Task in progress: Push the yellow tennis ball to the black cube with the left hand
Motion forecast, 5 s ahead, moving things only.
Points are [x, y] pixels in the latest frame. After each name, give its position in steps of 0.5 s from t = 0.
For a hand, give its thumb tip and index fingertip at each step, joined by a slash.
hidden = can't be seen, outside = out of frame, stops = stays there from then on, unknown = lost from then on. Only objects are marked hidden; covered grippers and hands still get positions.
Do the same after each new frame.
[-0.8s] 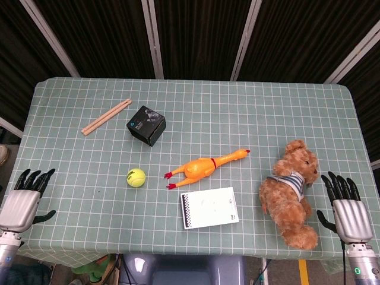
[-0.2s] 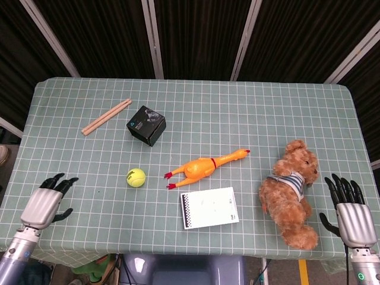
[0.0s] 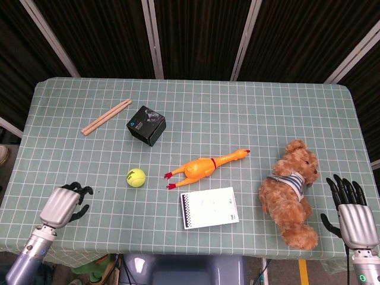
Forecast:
yellow tennis ball: [136, 178] [136, 178] [136, 178] [136, 177] [137, 172] [137, 165] [137, 158] [137, 151] [139, 145] [143, 141] [145, 136]
left robot hand: [88, 205]/[92, 194] [128, 213]/[128, 209] [135, 209]/[135, 204] [137, 204]/[138, 198] [135, 197]/[136, 189] [134, 189]/[136, 181] [133, 182]/[136, 171] [130, 172]/[132, 160] [129, 166]/[131, 152] [130, 164]/[134, 144] [130, 163]/[135, 137]
right robot hand: [322, 214]/[327, 178] [326, 215]/[333, 178] [328, 214]/[336, 177] [329, 214]/[338, 177] [328, 213]/[336, 177] stops

